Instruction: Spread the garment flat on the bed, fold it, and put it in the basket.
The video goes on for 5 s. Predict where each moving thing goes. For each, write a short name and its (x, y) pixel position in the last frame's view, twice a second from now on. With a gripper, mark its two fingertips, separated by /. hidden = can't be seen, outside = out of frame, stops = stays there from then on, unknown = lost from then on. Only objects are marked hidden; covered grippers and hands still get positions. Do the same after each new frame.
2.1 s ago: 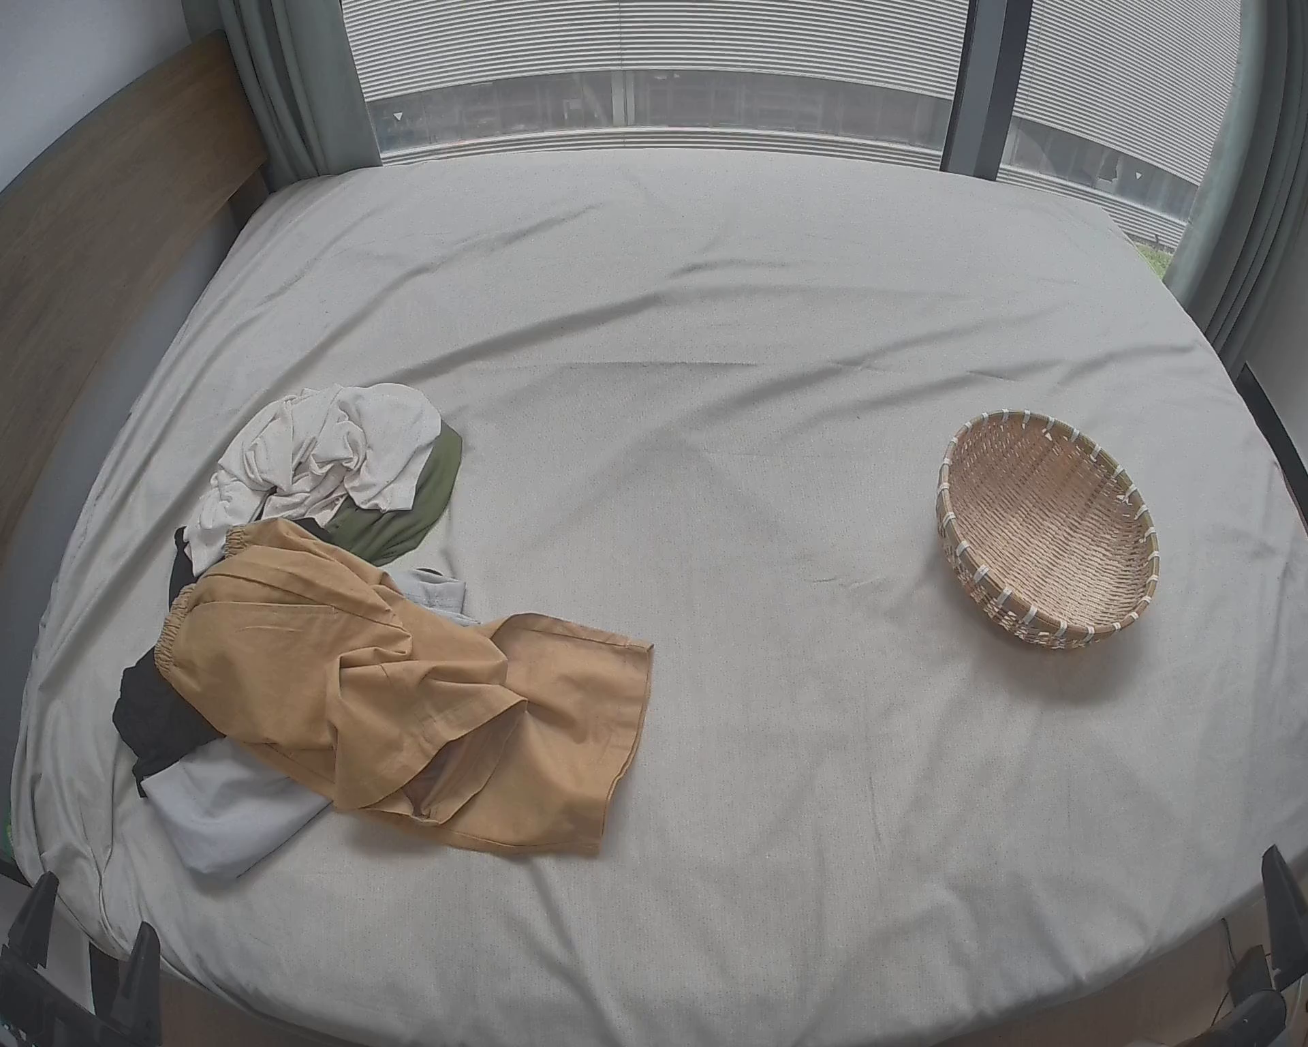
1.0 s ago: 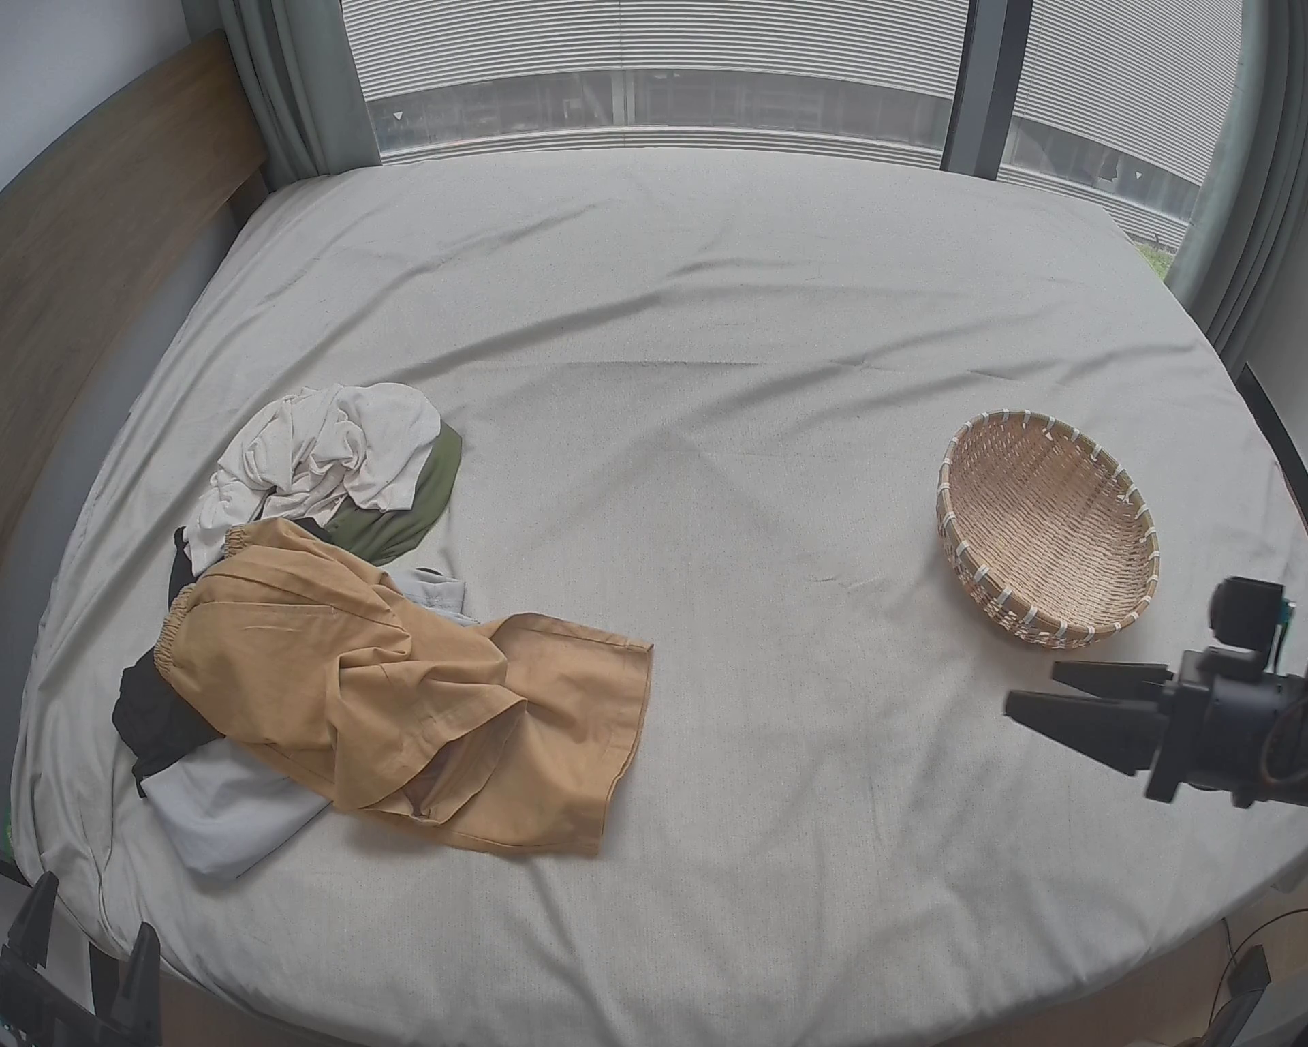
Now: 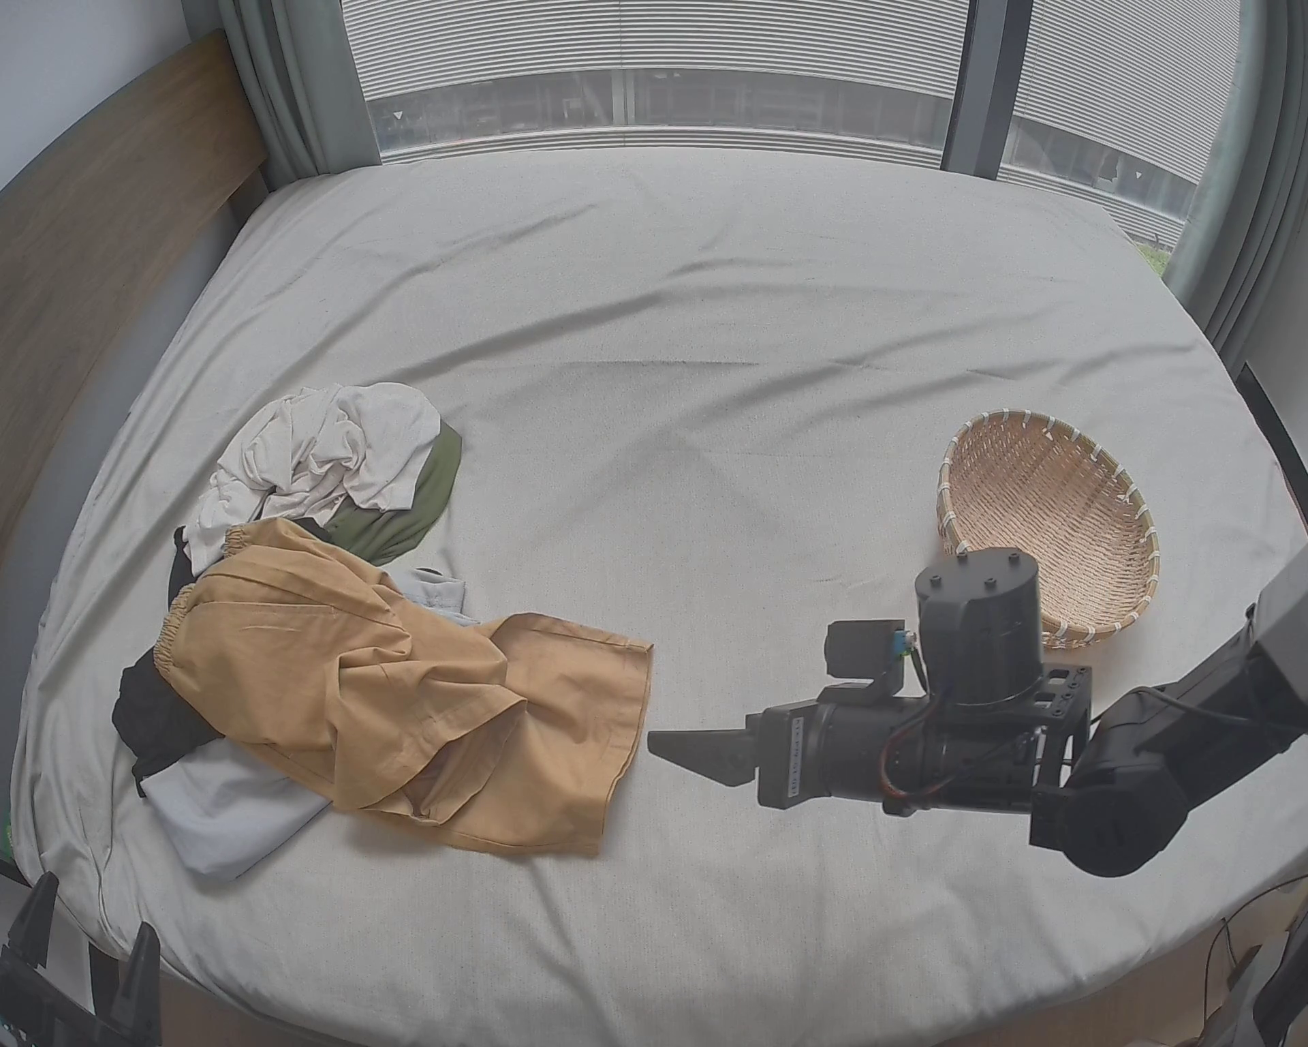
tan drawstring shorts: (407, 695) (407, 695) (407, 695) (407, 695) (407, 695) (457, 711) (521, 731) (598, 743) (622, 748) (647, 753) (666, 757)
robot's right gripper: (649, 731)/(746, 713) (604, 755)/(700, 749) (565, 772)/(657, 771) (540, 775)/(629, 779) (569, 758)/(579, 758) (639, 756)/(643, 757) (753, 760)/(757, 761) (871, 751)/(875, 751) (923, 758)/(927, 757) (890, 712)/(964, 713) (828, 692)/(906, 699)

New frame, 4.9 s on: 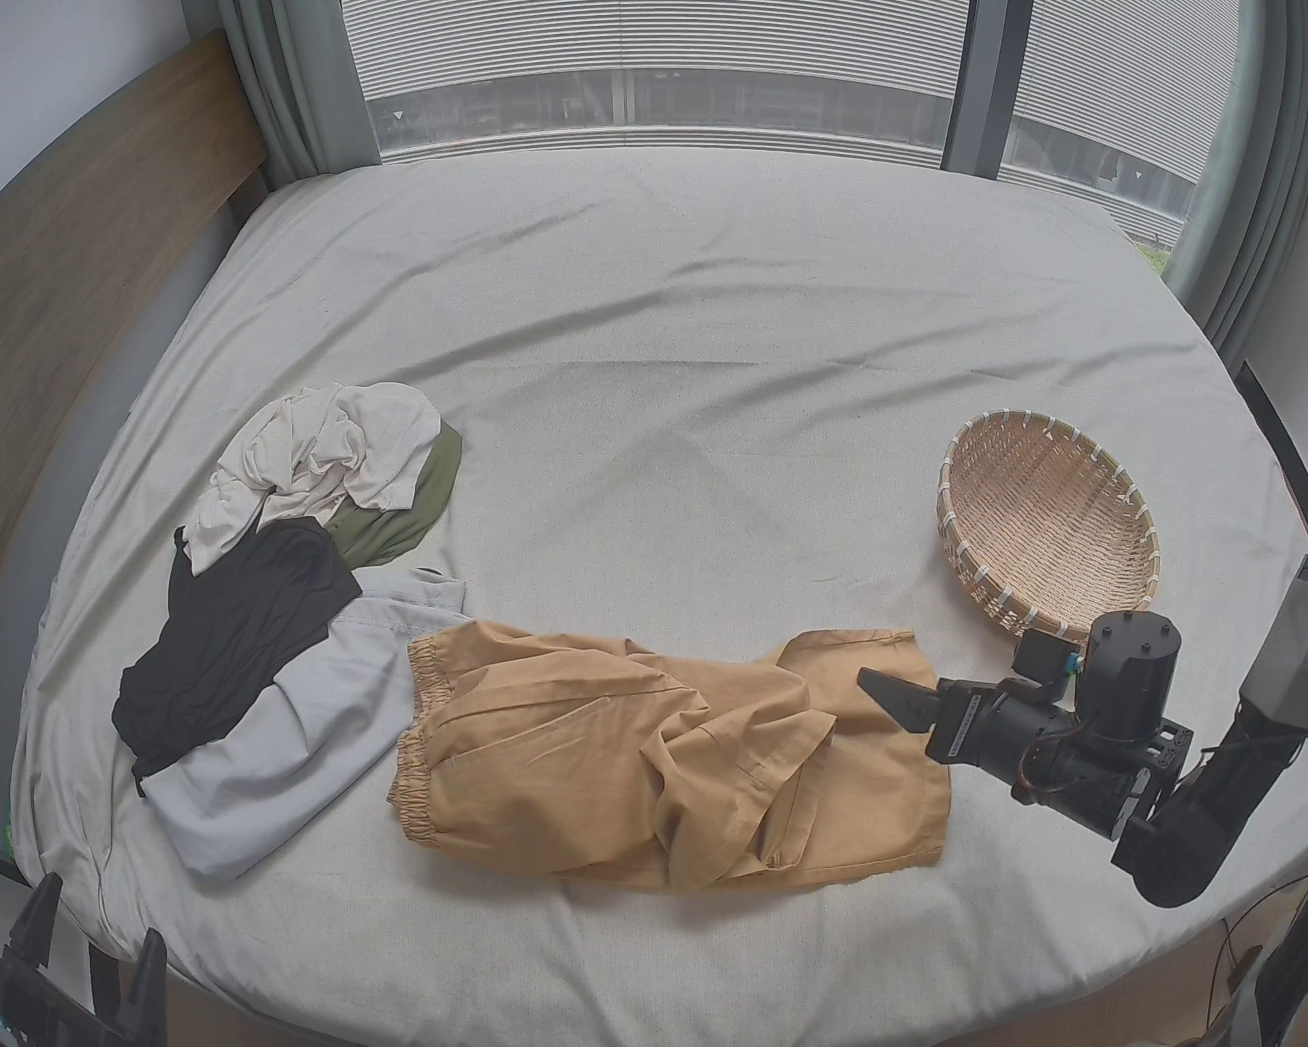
robot's left gripper: (59, 875)/(153, 931) (60, 875)/(154, 932) (60, 875)/(153, 931) (60, 875)/(153, 931) (60, 875)/(153, 931) (60, 875)/(153, 931) outside/(44, 853) (130, 657)/(173, 647) (266, 711)/(325, 685) (306, 712)/(364, 682) (338, 741)/(398, 710)
robot's right gripper: (855, 673)/(932, 682) (751, 767)/(830, 774) (692, 750)/(769, 765) (660, 700)/(730, 726) (667, 697)/(728, 728) (678, 717)/(703, 727) (706, 712)/(709, 714) (752, 692)/(756, 693) (791, 690)/(794, 692) stops

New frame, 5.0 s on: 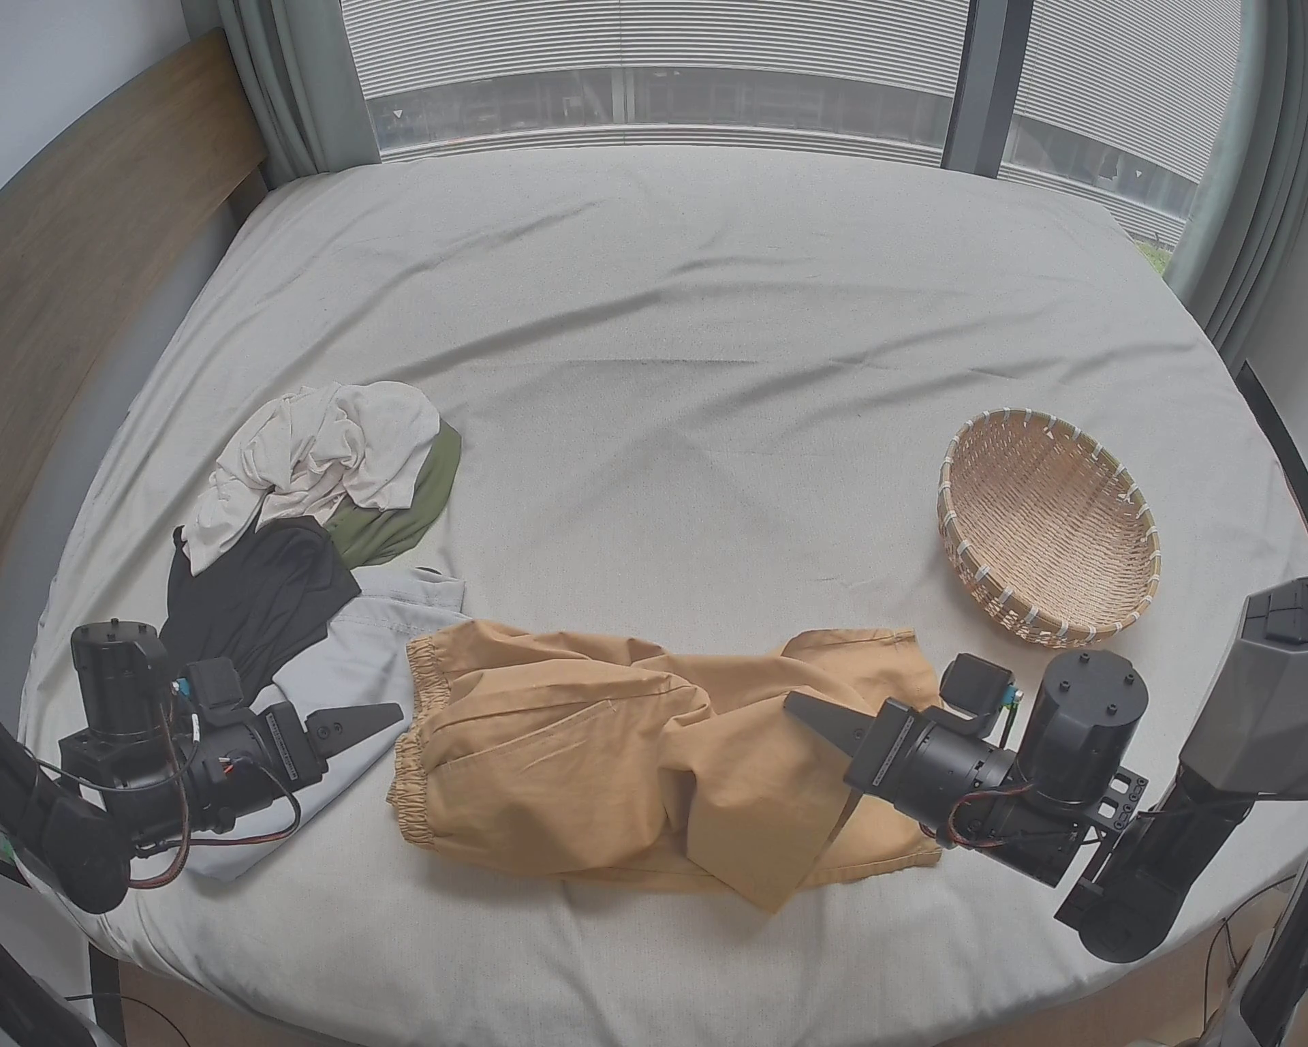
tan drawstring shorts: (670, 759) (670, 759) (671, 759) (672, 759) (674, 759) (674, 748) (674, 731) (674, 714) (674, 685) (673, 677) (672, 674)
robot's left gripper: (338, 741)/(398, 710) (365, 750)/(427, 716) (418, 761)/(482, 731) (443, 705)/(495, 658) (492, 702)/(550, 668) (512, 707)/(538, 697) (510, 668)/(514, 667) (447, 558)/(450, 556) (384, 537)/(387, 534) (365, 530)/(367, 527) (357, 527)/(359, 524)
robot's right gripper: (794, 690)/(797, 692) (793, 689)/(796, 690) (793, 687)/(796, 689) (794, 691)/(797, 692) (794, 693)/(797, 694) (795, 696)/(798, 697) (814, 674)/(817, 675) (915, 550)/(917, 553) (975, 493)/(976, 495) stops

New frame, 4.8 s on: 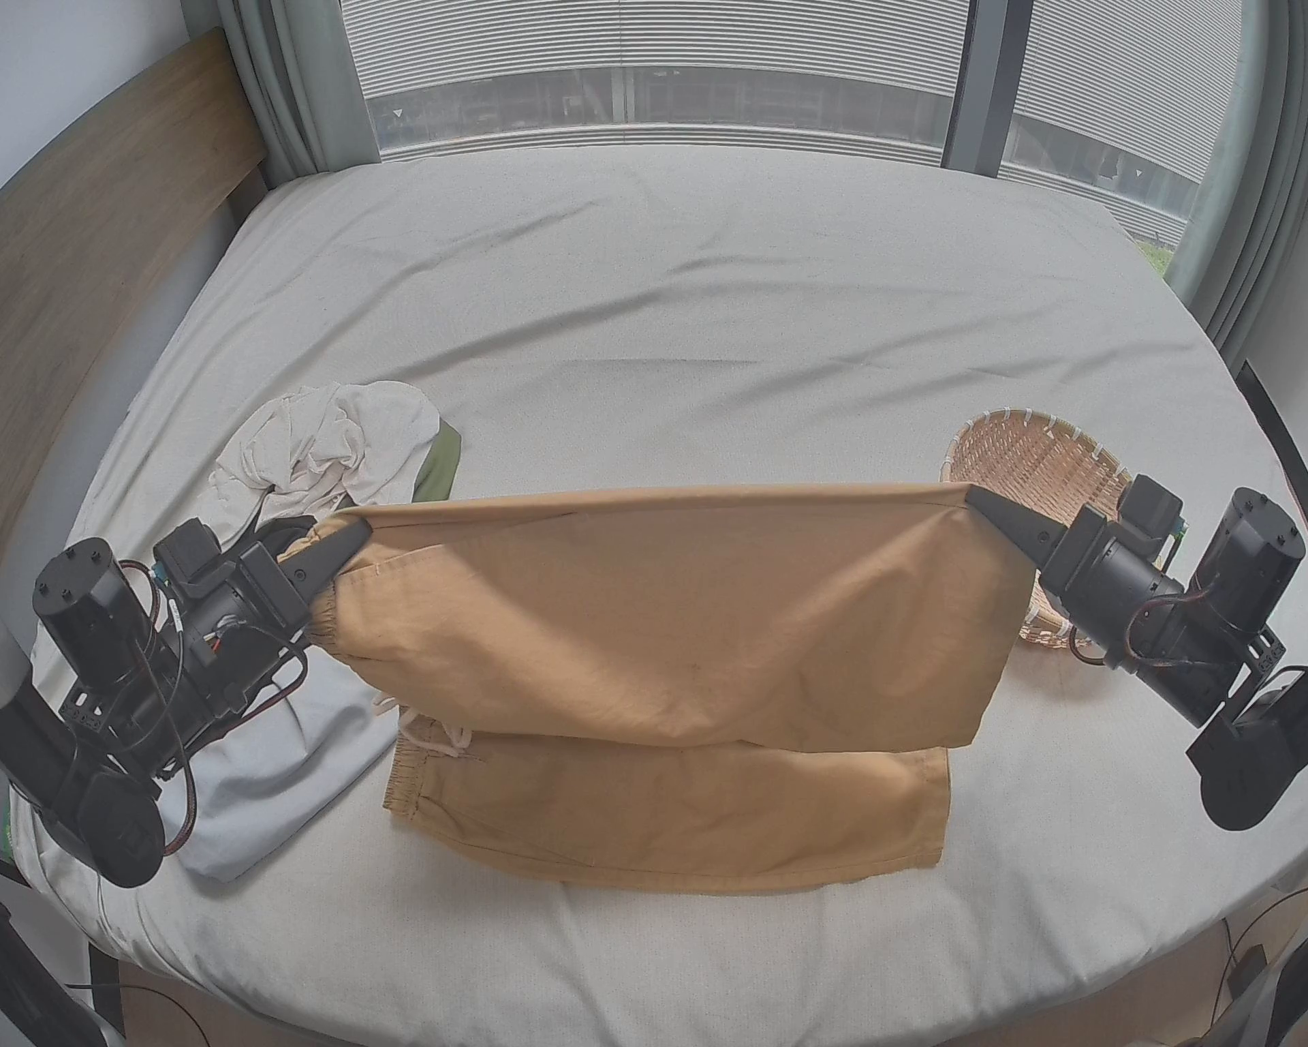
tan drawstring shorts: (672, 677) (670, 671) (666, 646) (667, 641) (669, 635) (667, 649) (663, 665) stops
robot's left gripper: (357, 528)/(360, 525) (356, 510)/(358, 507) (365, 472)/(367, 469) (387, 461)/(390, 457) (407, 436)/(410, 433) (427, 440)/(434, 432) (403, 485)/(447, 434) (354, 526)/(407, 479) (334, 613)/(392, 573) (348, 741)/(412, 719) (366, 789)/(431, 769)
robot's right gripper: (981, 484)/(983, 486) (977, 463)/(978, 466) (947, 419)/(949, 422) (936, 399)/(938, 401) (905, 376)/(907, 378) (897, 369)/(904, 375) (883, 376)/(929, 414) (898, 482)/(945, 509) (895, 569)/(945, 590) (893, 614)/(945, 632) (896, 613)/(948, 630)

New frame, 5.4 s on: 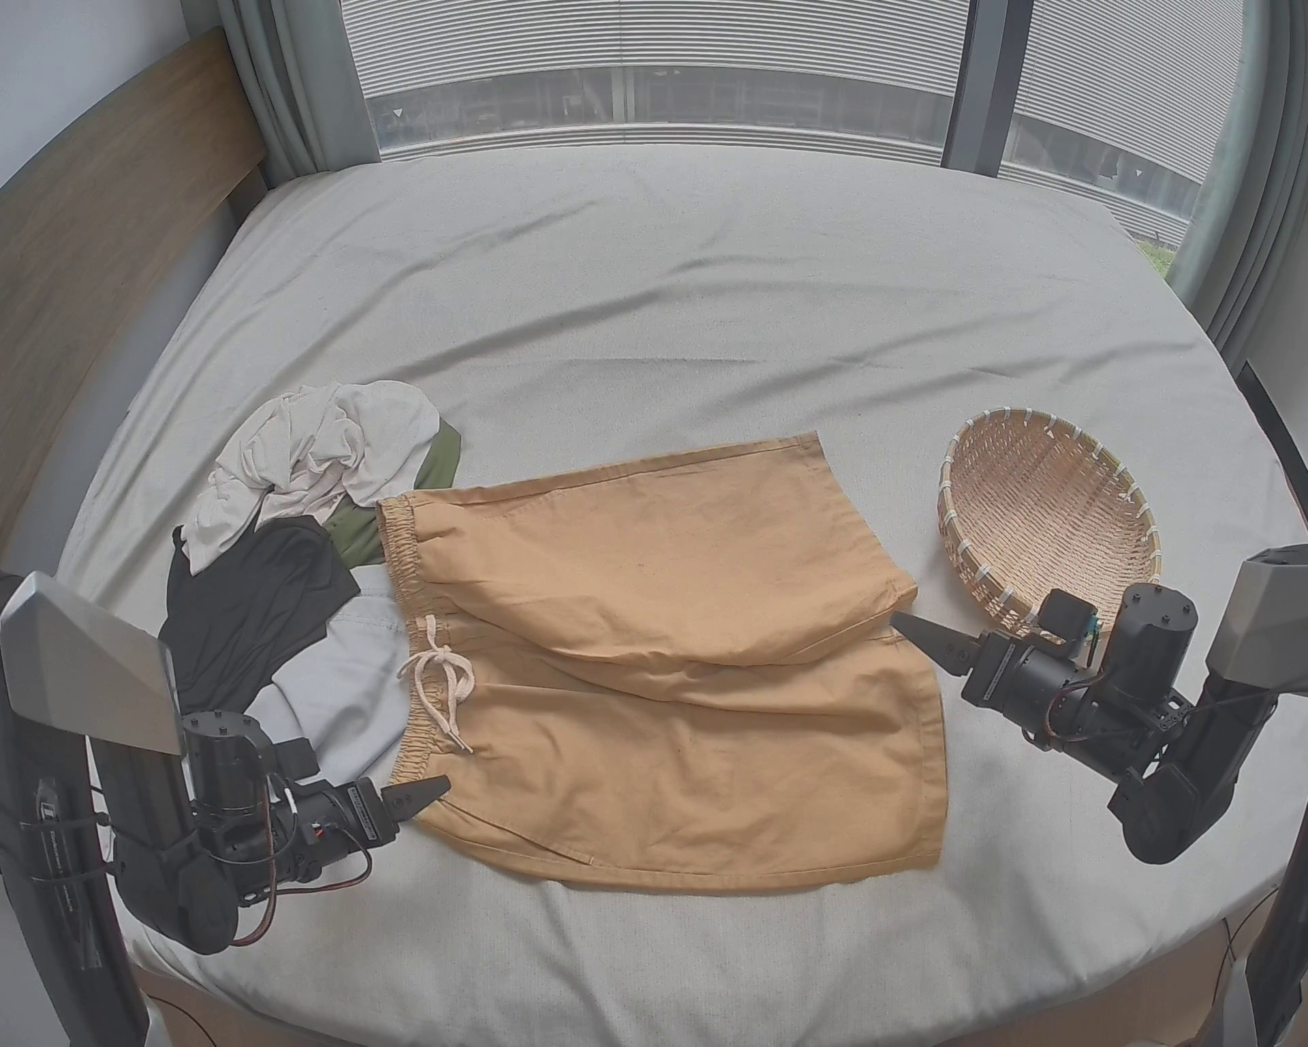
tan drawstring shorts: (660, 671) (660, 671) (660, 670) (660, 669) (660, 669) (658, 675) (656, 683) (656, 691) (657, 693) (659, 702) (661, 710)
robot's left gripper: (382, 802)/(447, 784) (411, 788)/(416, 786) (408, 764)/(413, 762) (408, 764)/(413, 762) (403, 764)/(409, 762) (399, 780)/(404, 778) (397, 842)/(403, 841) (399, 851)/(404, 850) (400, 848)/(405, 846) (401, 845)/(406, 843) (405, 873)/(410, 872)
robot's right gripper: (900, 609)/(952, 626) (904, 628)/(956, 645) (912, 761)/(971, 764) (897, 832)/(959, 833) (902, 842)/(929, 842) (928, 853)/(932, 853) (931, 879)/(935, 879) (911, 869)/(951, 863) (891, 886)/(942, 877) (916, 884)/(920, 883) (916, 909)/(919, 908)

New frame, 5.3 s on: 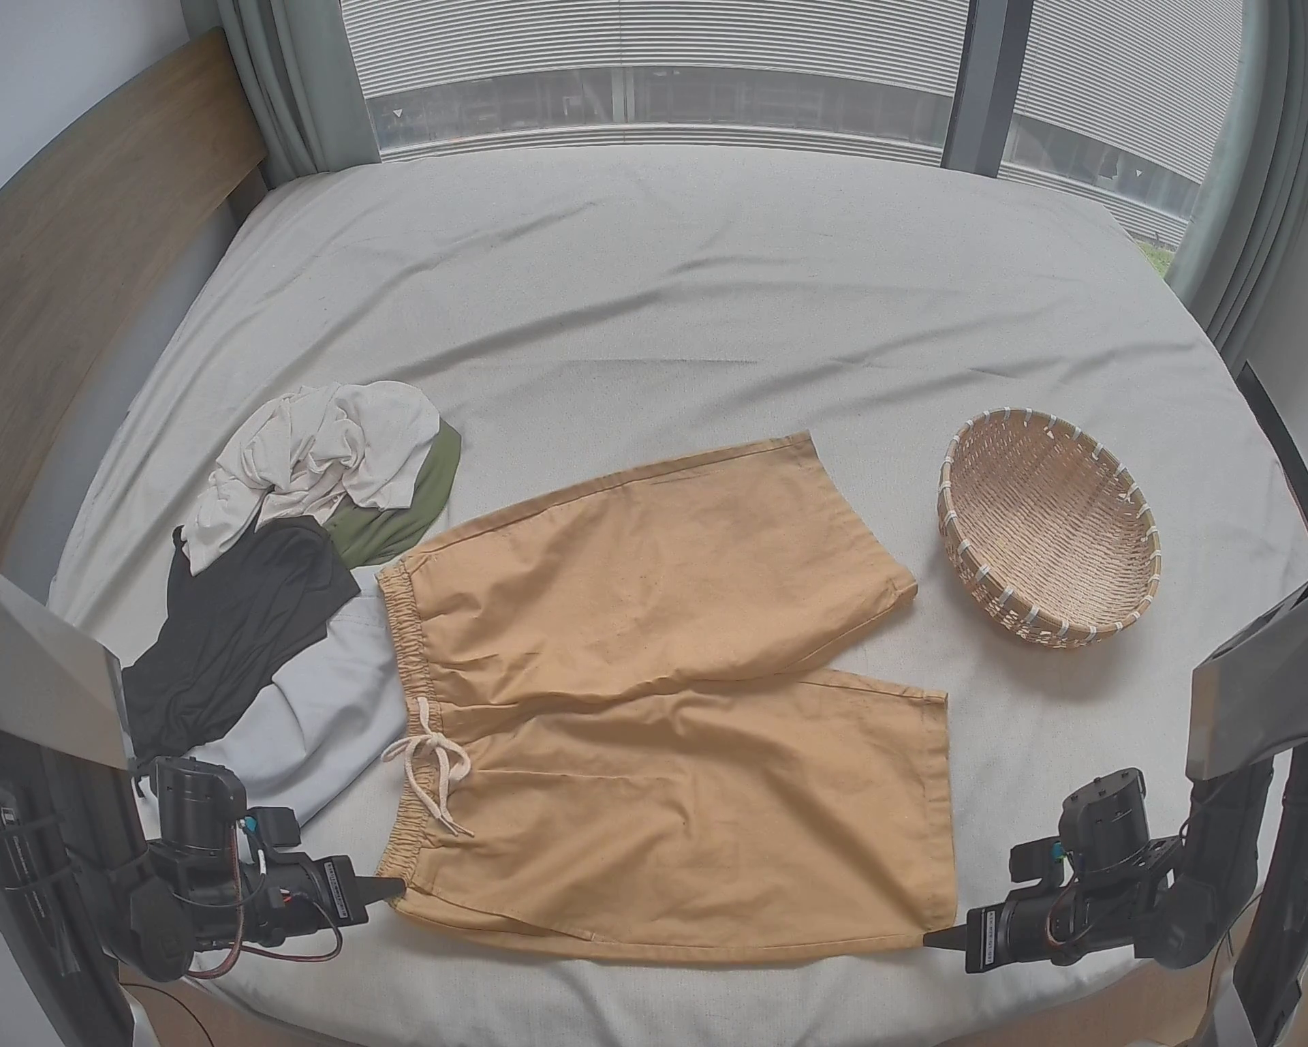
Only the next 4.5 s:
tan drawstring shorts: (662, 716) (664, 730) (651, 689) (643, 651) (660, 622) (659, 607) (656, 595) stops
robot's left gripper: (395, 889)/(401, 888) (384, 913)/(390, 912) (374, 801)/(379, 800) (370, 774)/(375, 772) (368, 712)/(371, 708) (354, 652)/(358, 647) (352, 624)/(355, 620) (362, 618)/(366, 613) (364, 624)/(368, 619) (364, 603)/(373, 591)
robot's right gripper: (930, 934)/(934, 933) (941, 934)/(945, 933) (937, 811)/(941, 810) (938, 644)/(941, 644) (932, 540)/(935, 541) (921, 467)/(924, 468) (904, 442)/(907, 443) (898, 437)/(901, 439) (873, 424)/(876, 426) (837, 411)/(866, 422)

